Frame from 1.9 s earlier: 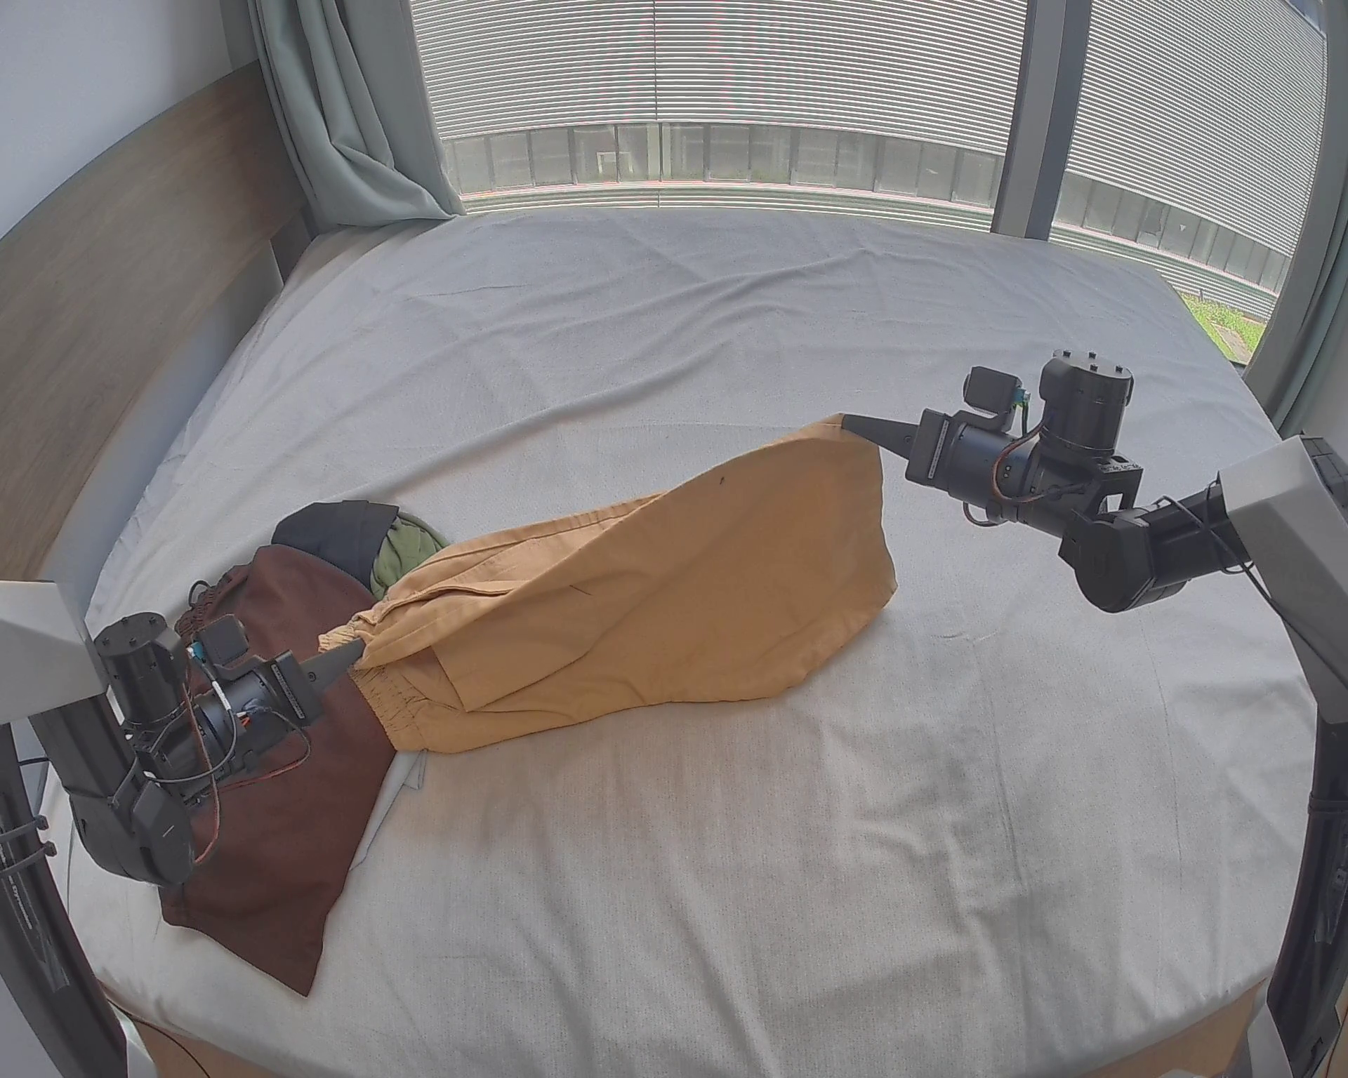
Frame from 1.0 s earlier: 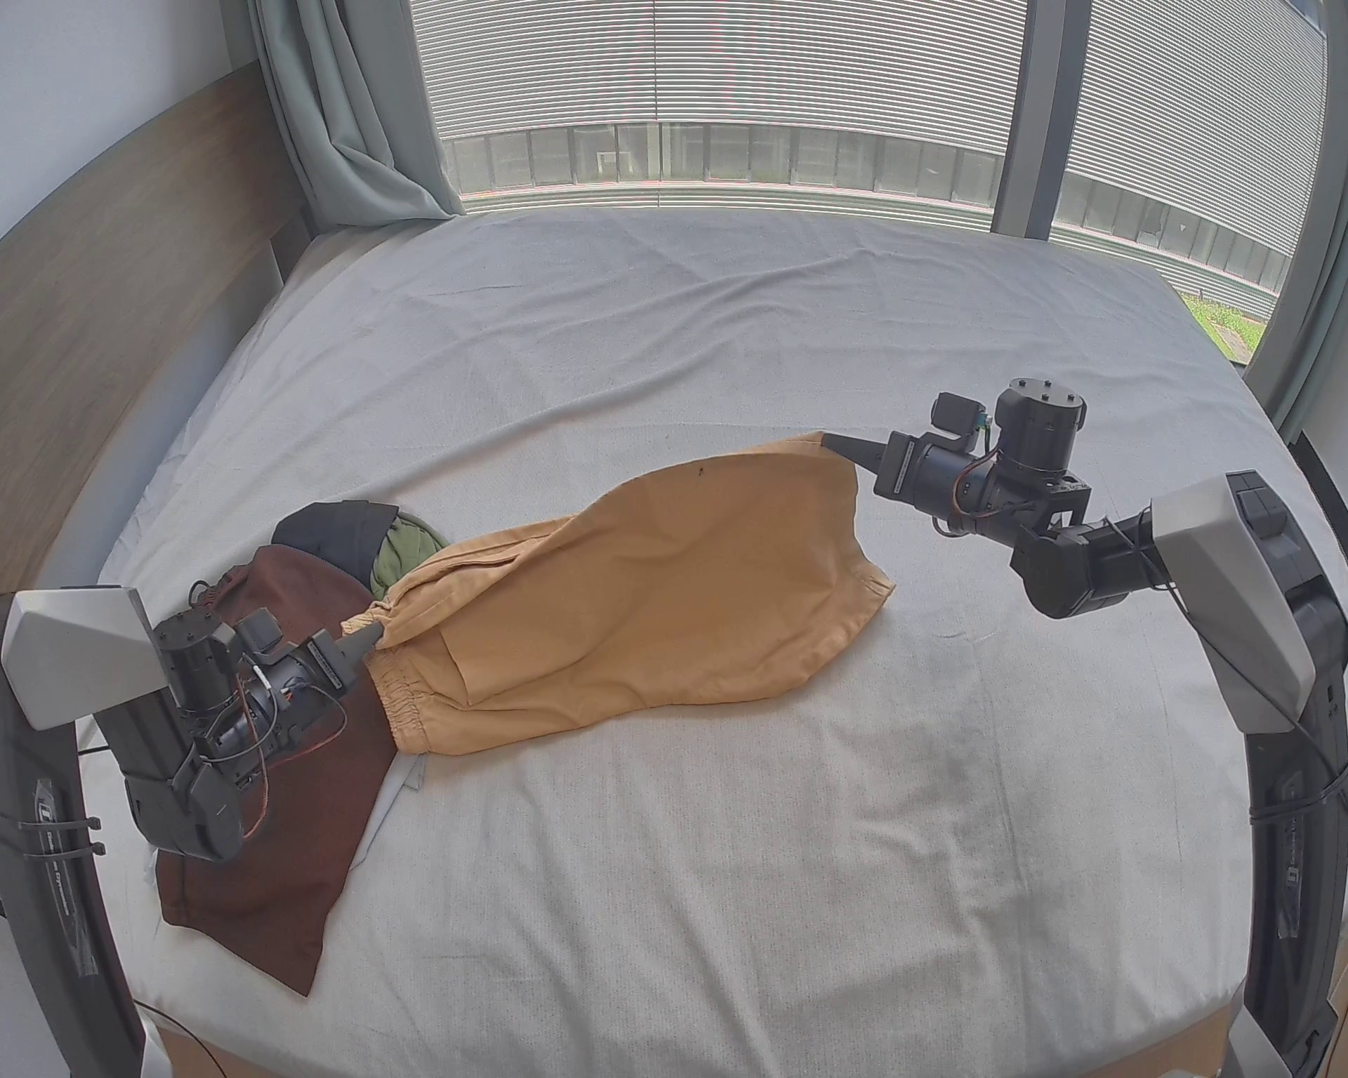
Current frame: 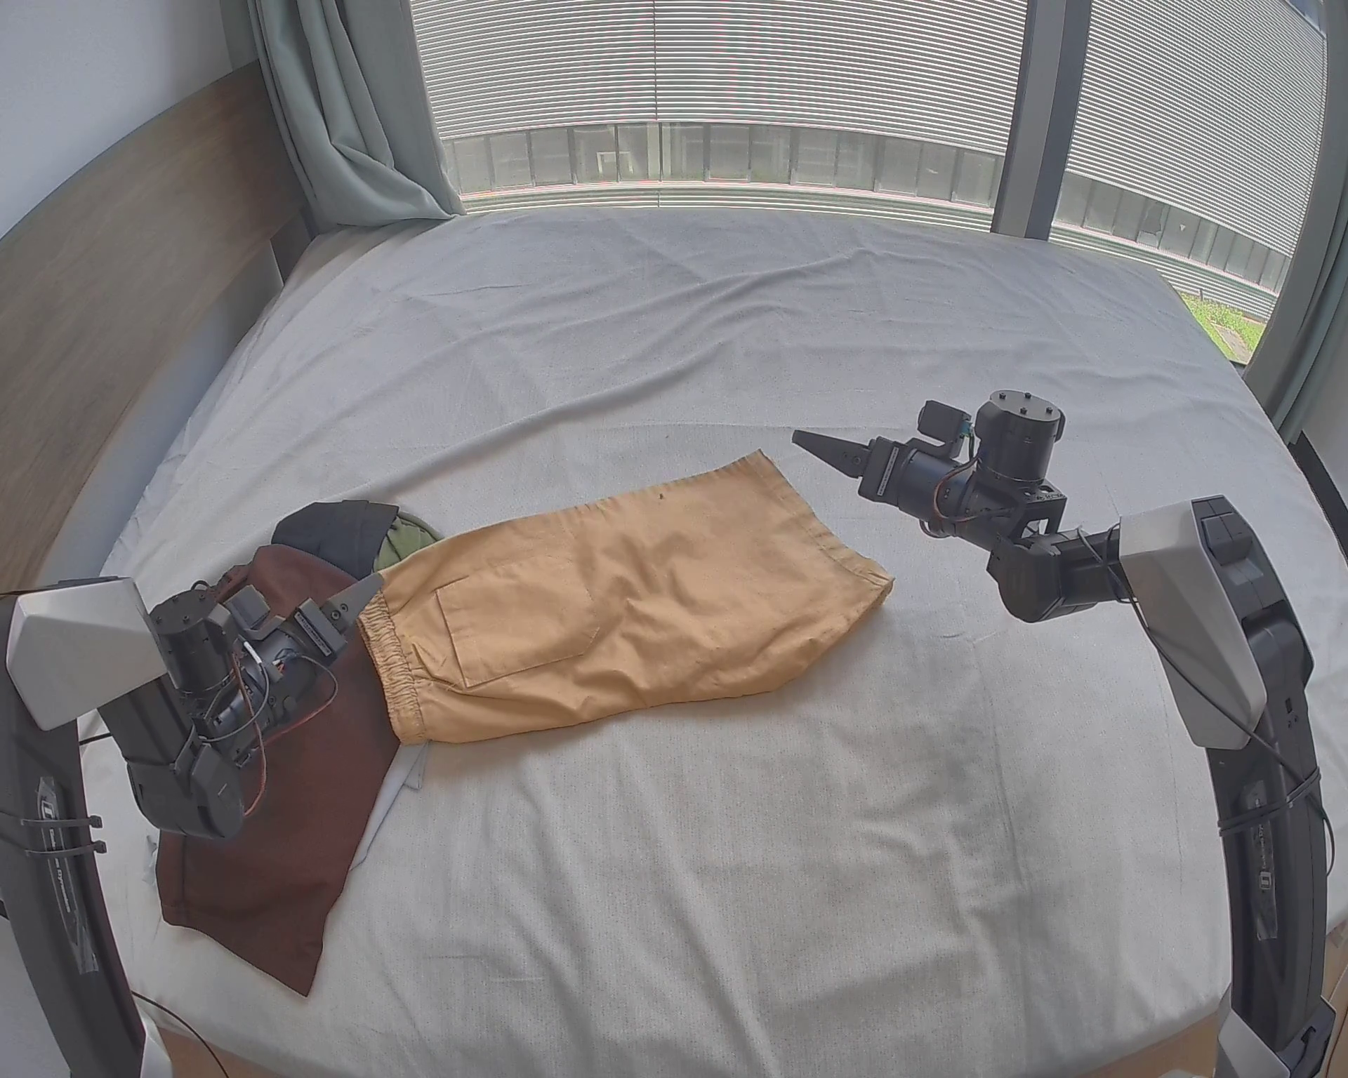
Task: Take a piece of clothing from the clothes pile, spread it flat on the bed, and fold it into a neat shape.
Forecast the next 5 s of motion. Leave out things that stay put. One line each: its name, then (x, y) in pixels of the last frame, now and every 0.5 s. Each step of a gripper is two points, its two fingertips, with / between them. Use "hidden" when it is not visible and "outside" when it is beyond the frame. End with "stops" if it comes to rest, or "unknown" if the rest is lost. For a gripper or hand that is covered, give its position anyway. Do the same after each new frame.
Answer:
robot's left gripper: (347, 616)/(381, 583) (337, 606)/(378, 565) (342, 600)/(385, 559) (358, 612)/(405, 575) stops
robot's right gripper: (798, 433)/(844, 445) (781, 439)/(832, 451) (758, 464)/(817, 478) (758, 522)/(819, 532) (756, 581)/(817, 586) (756, 616)/(818, 617) (755, 666)/(819, 664) (745, 686)/(808, 684) (699, 662)/(761, 673) (672, 644)/(733, 661) (680, 642)/(730, 659)

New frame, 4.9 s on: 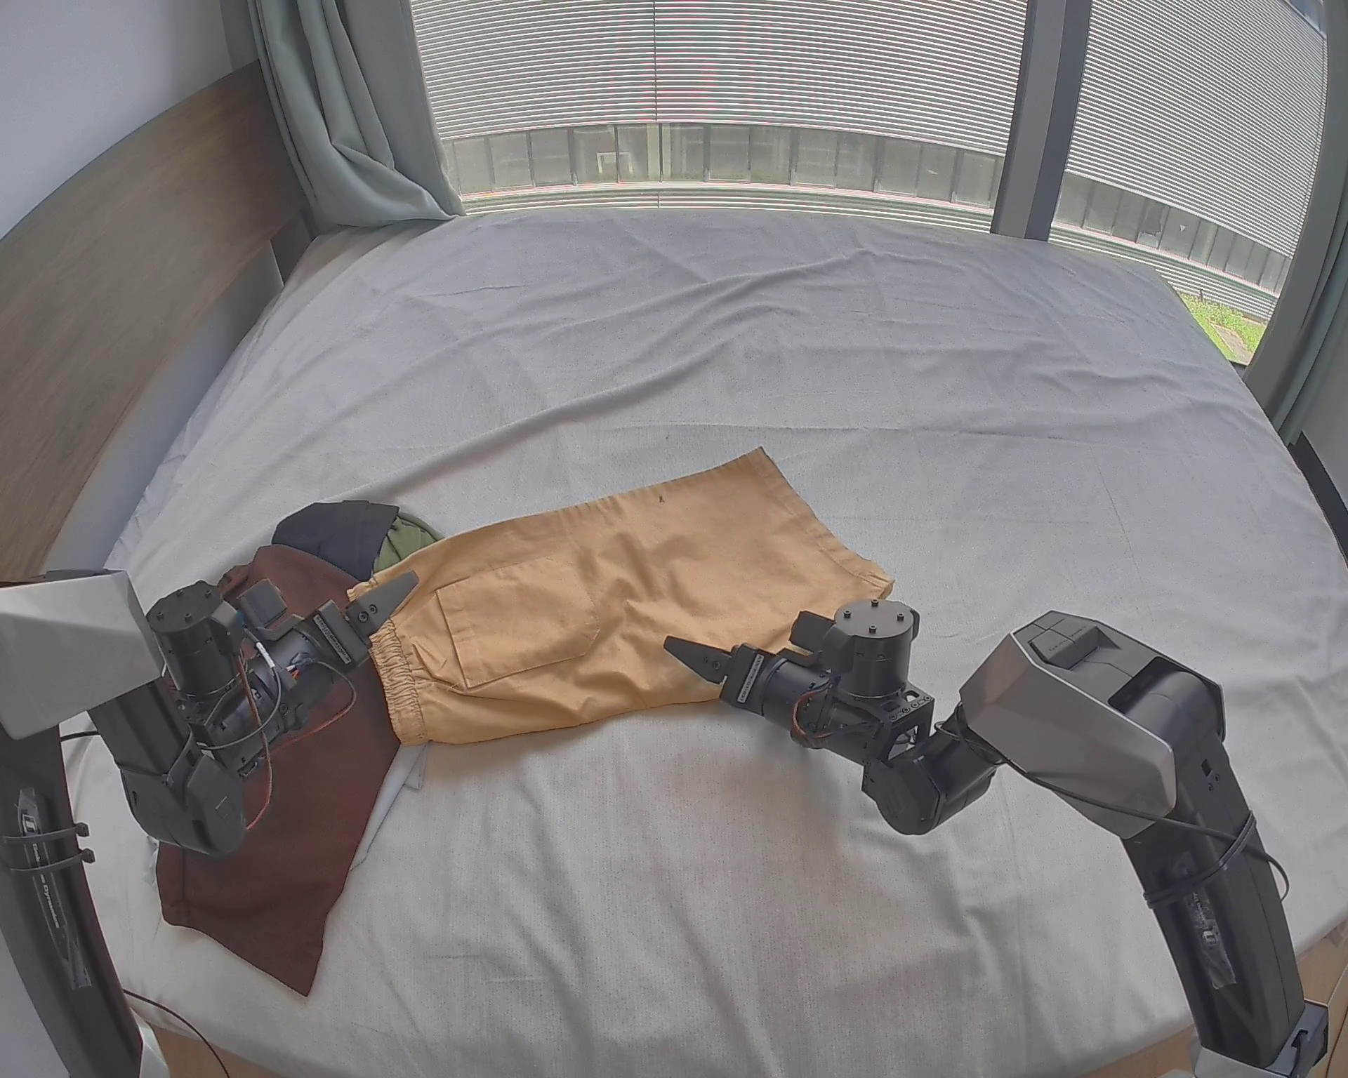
tan shorts: (621, 602) (630, 611) (638, 619) (661, 657) (694, 707) (727, 764) stops
robot's left gripper: (364, 617)/(413, 581) (366, 618)/(415, 583) (366, 615)/(419, 589) (366, 610)/(420, 588) (375, 608)/(427, 590) (378, 612)/(428, 595) (381, 615)/(430, 600) (381, 613)/(430, 598) (392, 624)/(436, 614) (394, 633)/(434, 628) (402, 661)/(439, 660)
robot's right gripper: (673, 639)/(733, 660) (705, 655)/(709, 656) (727, 677)/(731, 679) (748, 707)/(752, 709) (804, 777)/(809, 778) (826, 848)/(831, 848) (788, 857)/(847, 859) (758, 905)/(845, 894) (745, 899)/(829, 875) (809, 735)/(856, 720) (923, 650)/(942, 644)

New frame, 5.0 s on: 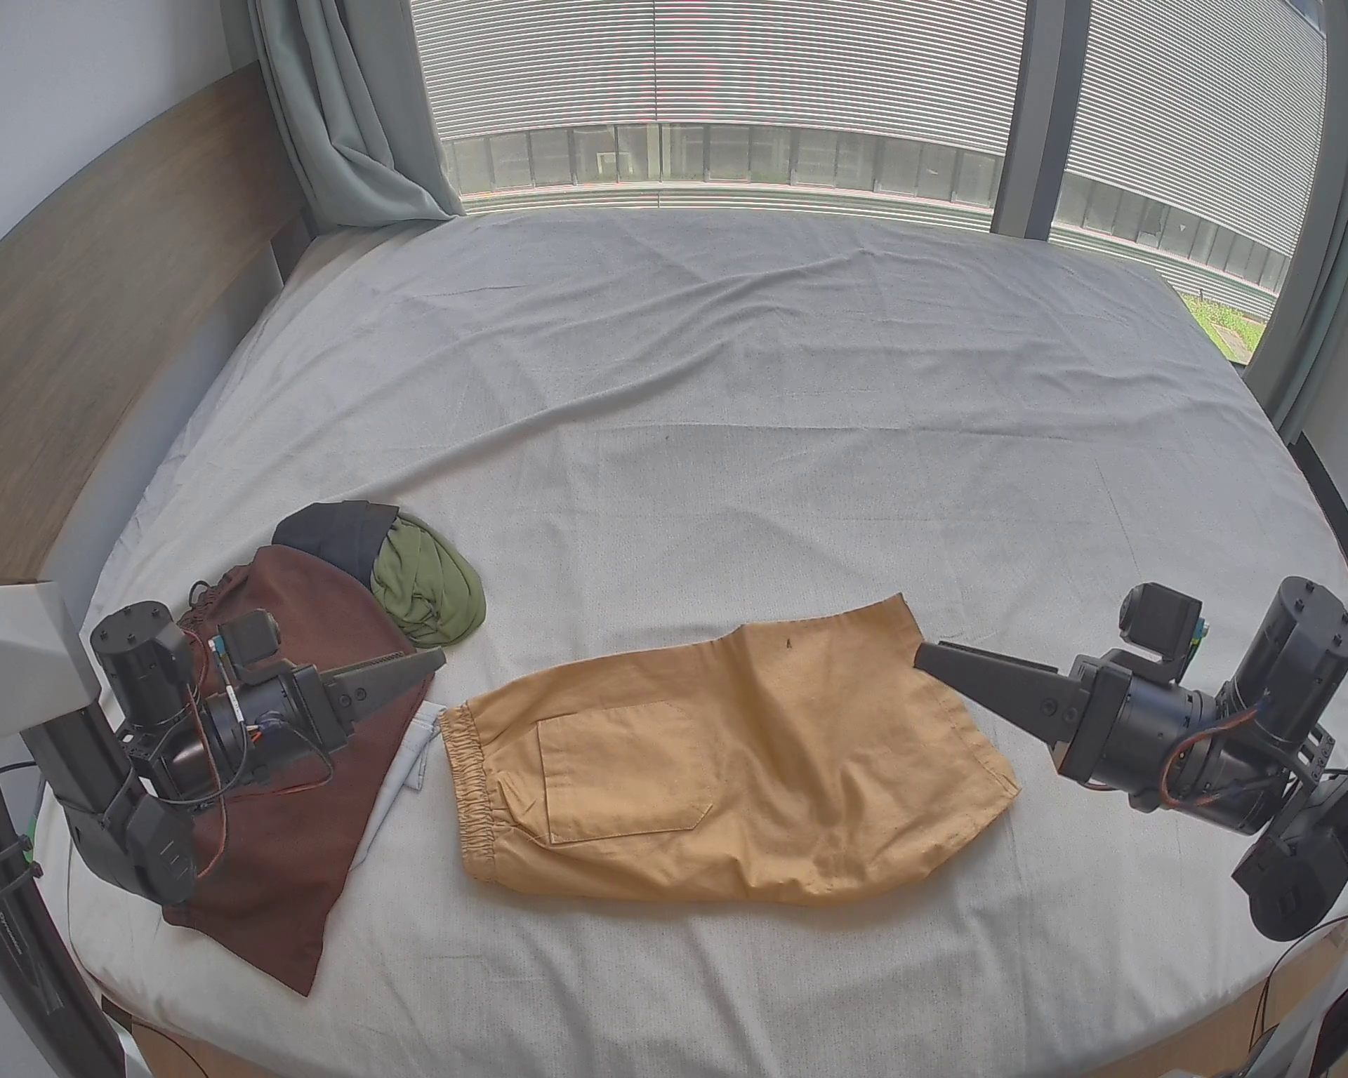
tan shorts: (729, 769) (729, 769) (729, 769) (729, 769) (727, 766) (726, 763) (718, 758) (688, 752) (660, 752) (635, 754) (627, 755)
robot's left gripper: (402, 661)/(439, 660) (421, 745)/(458, 736) (452, 825)/(499, 823) (486, 825)/(534, 809) (501, 812)/(552, 791) (522, 794)/(528, 792) (492, 764)/(497, 761) (457, 739)/(461, 736) (424, 730)/(428, 728) (398, 722)/(401, 719) (392, 724)/(394, 722)
robot's right gripper: (923, 650)/(942, 644) (930, 646)/(951, 645) (924, 647)/(947, 646) (908, 667)/(935, 663) (905, 673)/(933, 668) (905, 676)/(933, 672) (904, 685)/(932, 680) (898, 694)/(929, 689) stops

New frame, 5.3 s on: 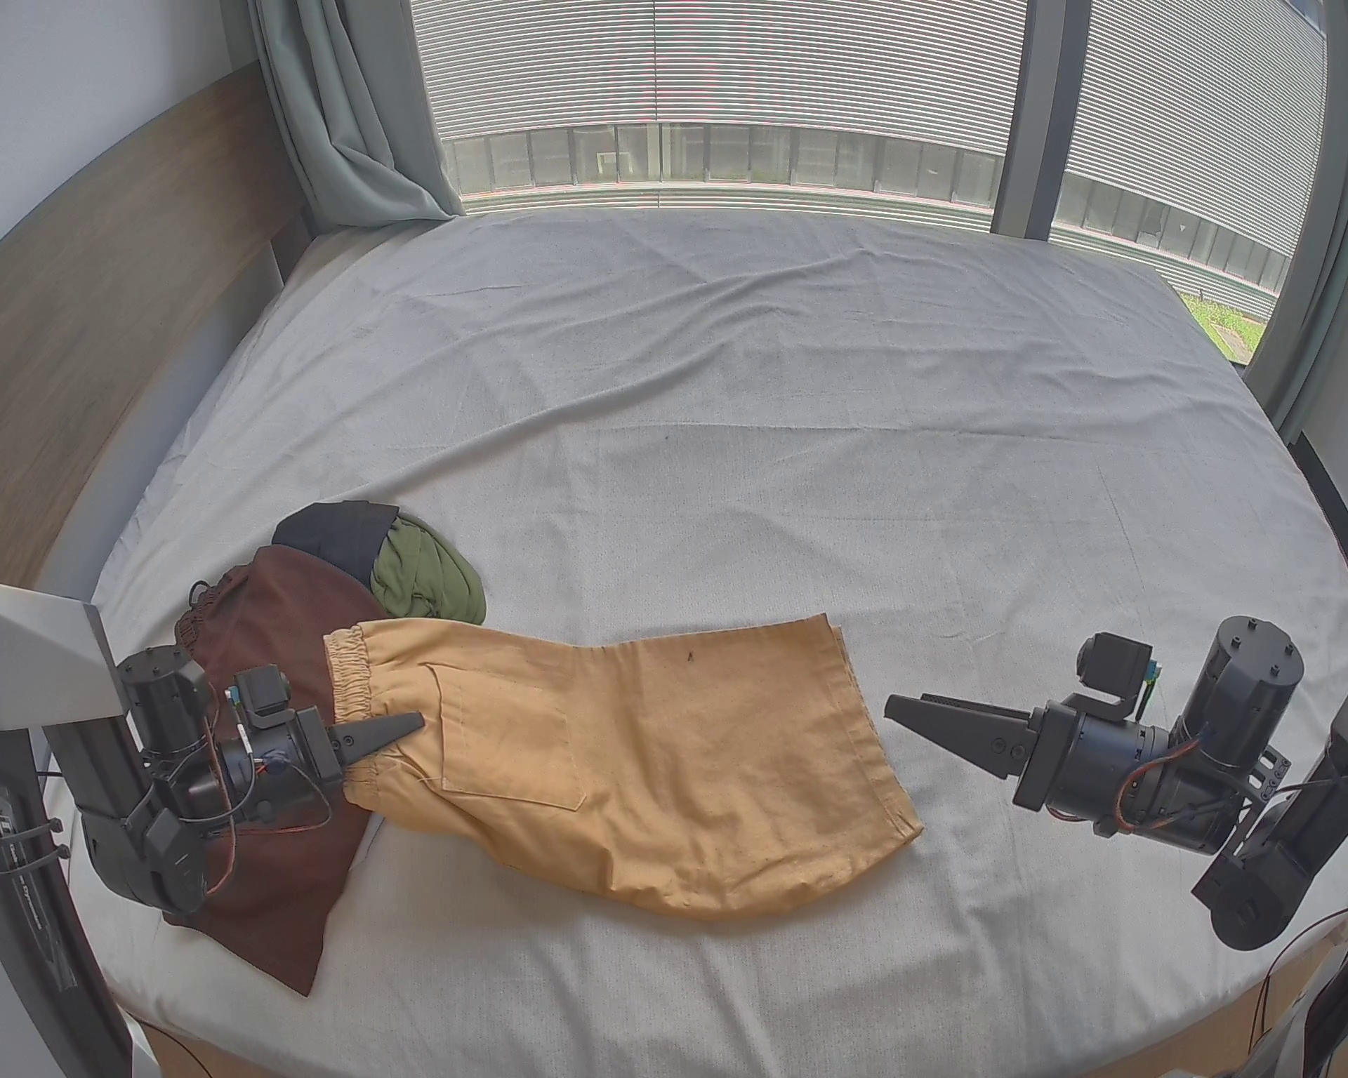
tan shorts: (632, 758) (653, 758) (674, 756) (694, 755) (715, 759) (734, 763) (743, 768) (747, 772) stops
robot's left gripper: (418, 725)/(421, 722) (464, 722)/(468, 720) (530, 715)/(534, 712) (578, 721)/(583, 719) (639, 734)/(644, 731) (683, 737)/(687, 734) (728, 738)/(733, 736) (745, 752)/(751, 750) (732, 748)/(767, 730) (724, 752)/(769, 731) (698, 752)/(746, 733)
robot's right gripper: (892, 702)/(924, 697) (892, 702)/(924, 697) (895, 699)/(927, 695) (894, 700)/(926, 696) (896, 692)/(928, 689) (905, 661)/(935, 662) stops

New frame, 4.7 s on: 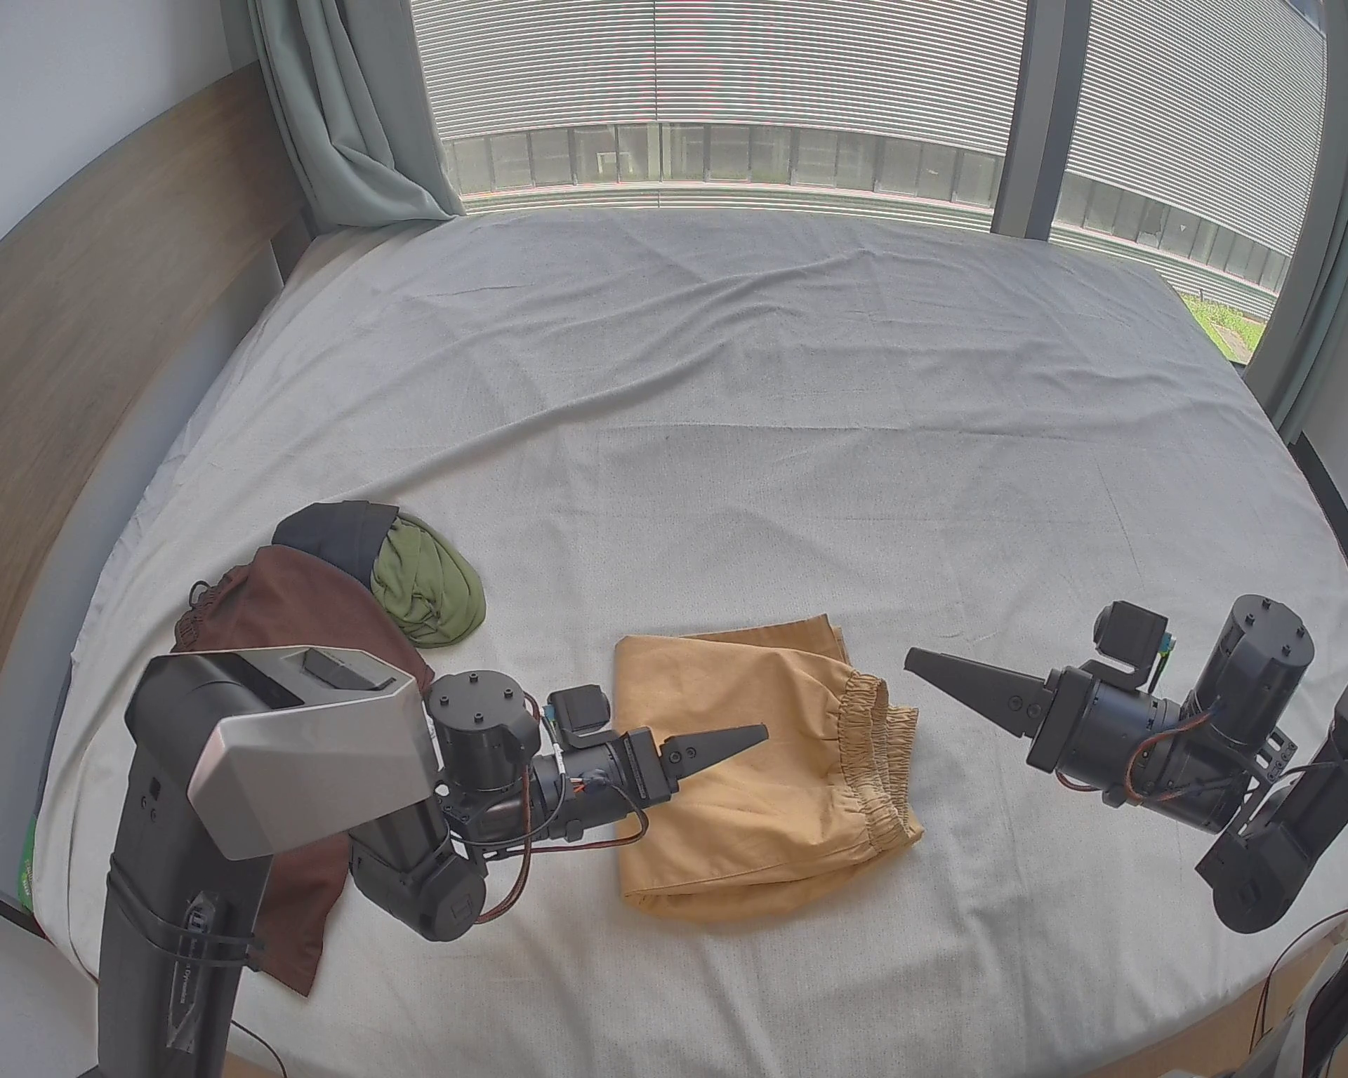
robot's left gripper: (717, 755)/(763, 735) (676, 748)/(725, 733) (601, 727)/(650, 719) (532, 705)/(576, 699) (469, 717)/(512, 741) (435, 730)/(473, 785) (426, 715)/(455, 809) (426, 705)/(449, 808) (419, 698)/(442, 800) stops
robot's right gripper: (913, 654)/(942, 657) (908, 661)/(938, 662) (902, 669)/(933, 670) (900, 670)/(931, 672) (899, 671)/(931, 672) (897, 676)/(929, 677) (881, 709)/(919, 710) (874, 742)/(917, 747) (882, 786)/(932, 787) (881, 803)/(932, 807) (870, 810)/(922, 815)

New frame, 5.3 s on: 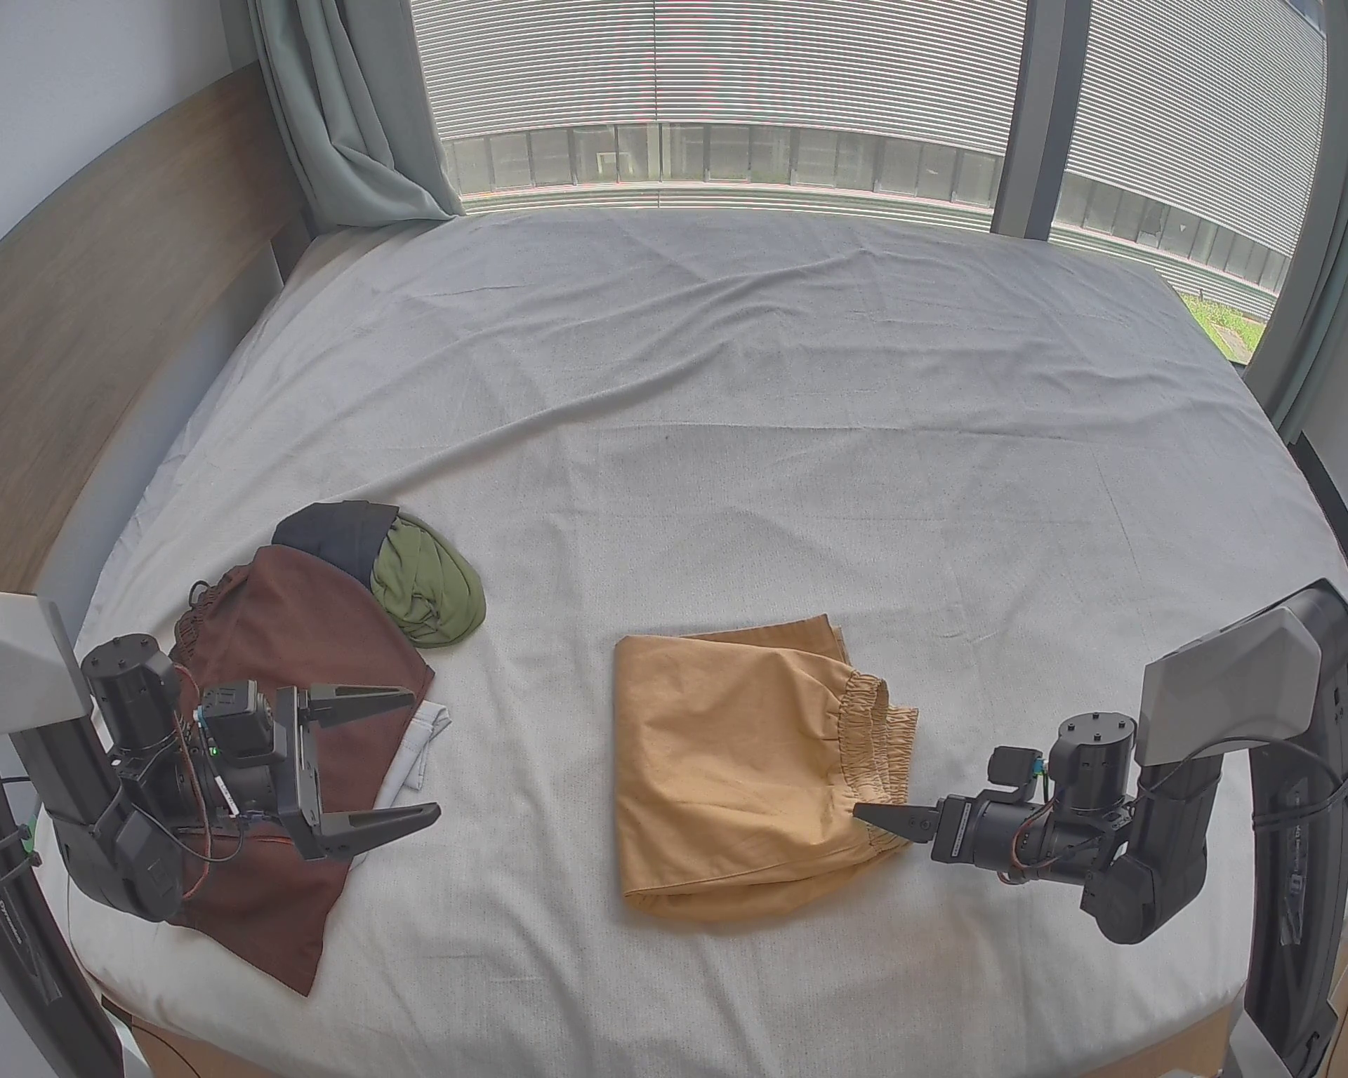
tan shorts: (756, 773) (756, 773) (756, 771) (754, 769) (750, 754) (752, 726) (758, 682) (758, 589) (758, 515) (762, 516) (765, 526)
robot's right gripper: (858, 805)/(910, 810) (823, 813)/(875, 818) (833, 826)/(850, 827) (833, 825)/(839, 826) (826, 777)/(833, 777) (824, 723)/(831, 722) (828, 651)/(834, 651) (828, 535)/(832, 537) (818, 460)/(822, 464) (821, 440)/(825, 444) (815, 491)/(819, 495)

